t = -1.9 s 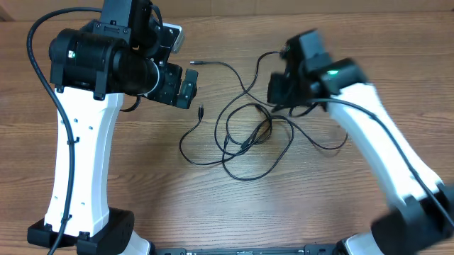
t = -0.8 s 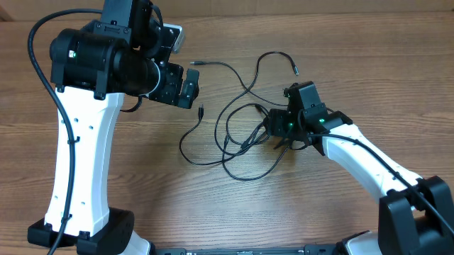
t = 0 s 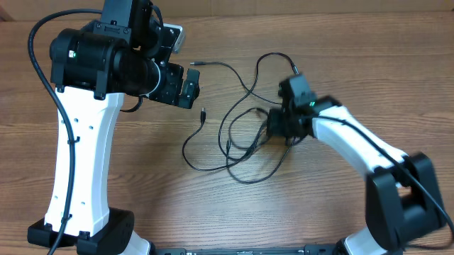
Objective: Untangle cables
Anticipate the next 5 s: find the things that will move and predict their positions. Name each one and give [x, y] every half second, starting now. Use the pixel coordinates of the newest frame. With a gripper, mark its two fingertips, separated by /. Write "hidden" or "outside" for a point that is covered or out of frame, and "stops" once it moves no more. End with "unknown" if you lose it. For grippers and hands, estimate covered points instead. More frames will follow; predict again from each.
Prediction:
black cable with dark plugs: [229, 142] [238, 116] [242, 104] [289, 100] [322, 106] [279, 145] [250, 85] [218, 65] [206, 21] [190, 64] hidden
black USB cable: [277, 113] [276, 106] stops
black cable with silver plugs: [258, 125] [257, 120] [256, 118] stops
robot's left gripper: [156, 85]/[197, 94] [160, 92]/[200, 100] [162, 92]/[201, 99] [176, 82]/[212, 91] [276, 85]/[285, 125] [318, 114]/[318, 115] [259, 17]/[259, 17] outside outside outside outside/[239, 35]
robot's right gripper: [271, 126]/[271, 126] [289, 39]/[289, 39] [294, 37]/[294, 37] outside outside outside [333, 13]/[389, 5] [248, 60]/[272, 25] [211, 86]/[220, 43] [224, 47]/[225, 47] outside

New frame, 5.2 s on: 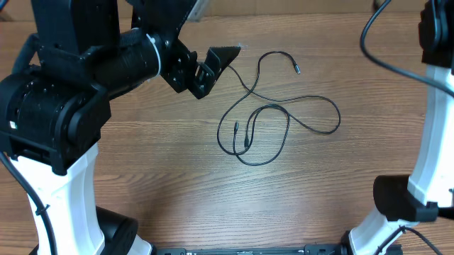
black cable with dark plugs: hidden [396, 30] hidden [448, 75] [438, 73] [435, 69] [434, 65] [433, 62] [433, 62] [432, 62] [425, 64]
robot's left gripper: [193, 11]/[236, 52] [213, 41]/[243, 90] [208, 11]/[244, 62] [205, 22]/[243, 66] [202, 36]/[240, 77] [202, 37]/[239, 78] [162, 29]/[208, 65] [154, 22]/[198, 53] [136, 1]/[184, 22] [140, 4]/[186, 25] [149, 20]/[191, 40]
robot's right gripper: outside outside outside outside outside outside outside/[447, 22] outside/[363, 5] [254, 58]/[283, 60] [245, 101]/[271, 89] [270, 86]/[281, 72]

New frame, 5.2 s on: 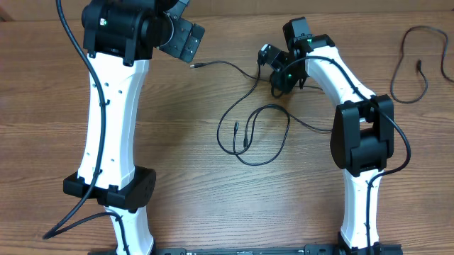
black USB cable: [277, 100] [276, 100] [287, 93] [309, 87] [314, 89] [318, 86] [318, 86] [318, 86] [318, 86] [326, 73] [337, 63]
robot's left gripper: [149, 21]/[191, 41] [149, 27]/[190, 47] [149, 25]/[190, 45] [149, 25]/[190, 45] [151, 26]/[193, 45] [156, 27]/[197, 46] [159, 29]/[200, 48] [159, 35]/[200, 54] [160, 36]/[200, 55] [160, 35]/[200, 54] [160, 32]/[201, 50]
robot's right gripper: [274, 83]/[276, 81] [264, 90]/[264, 90] [286, 23]/[286, 23] outside outside [345, 57]/[358, 88] [329, 95]/[326, 126] [315, 96]/[312, 126] [313, 117]/[313, 117] [332, 67]/[332, 67] outside

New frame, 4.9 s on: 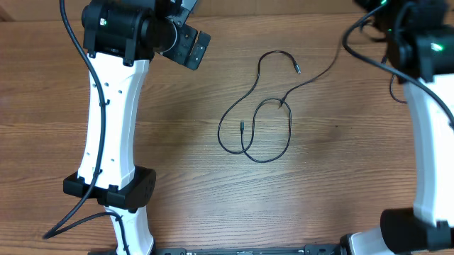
black USB cable: [333, 60] [347, 72] [350, 75] [350, 75] [350, 75] [349, 74] [388, 52] [417, 64] [442, 84] [445, 111] [443, 127]
robot's left gripper: [160, 31]/[201, 50] [161, 32]/[201, 51] [164, 34]/[204, 53] [166, 38]/[205, 56] [170, 45]/[207, 62] [173, 44]/[210, 61] [174, 43]/[210, 60] [174, 43]/[210, 60] [174, 41]/[211, 58] [175, 39]/[212, 56] [175, 38]/[212, 54]
robot's right gripper: outside outside [363, 73]/[386, 98] [374, 98]/[390, 126] [373, 94]/[386, 120] [377, 110]/[377, 110] [427, 21]/[427, 21] outside outside outside outside

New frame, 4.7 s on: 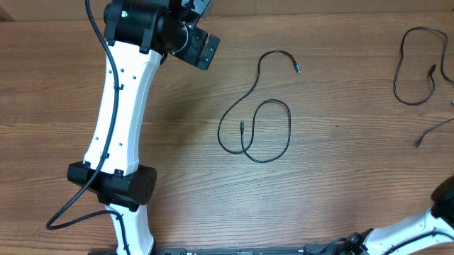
black cable with silver plugs: [258, 113] [258, 113] [258, 113] [258, 113] [258, 113] [258, 113] [258, 113] [258, 113] [258, 114] [260, 108] [270, 77]
robot's right gripper: outside outside [450, 90]/outside outside outside [337, 38]/[362, 52] [263, 79]/[287, 98] [273, 85]/[271, 113] [283, 94]/[277, 121] [276, 102]/[276, 102] [265, 37]/[265, 37]

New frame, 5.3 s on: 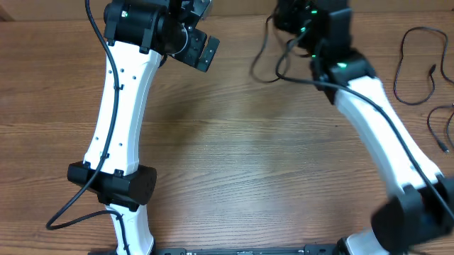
black cable with silver plugs: [280, 46] [316, 73] [325, 77] [327, 76] [327, 76] [327, 76] [327, 76] [327, 76] [326, 75] [323, 71] [320, 64]
robot's right gripper: outside outside outside [348, 32]/[377, 33] [315, 49]/[345, 35] [304, 56]/[333, 52] [286, 53]/[312, 63] [288, 56]/[310, 73] [297, 48]/[309, 74] [311, 35]/[302, 61] [303, 49]/[303, 49]

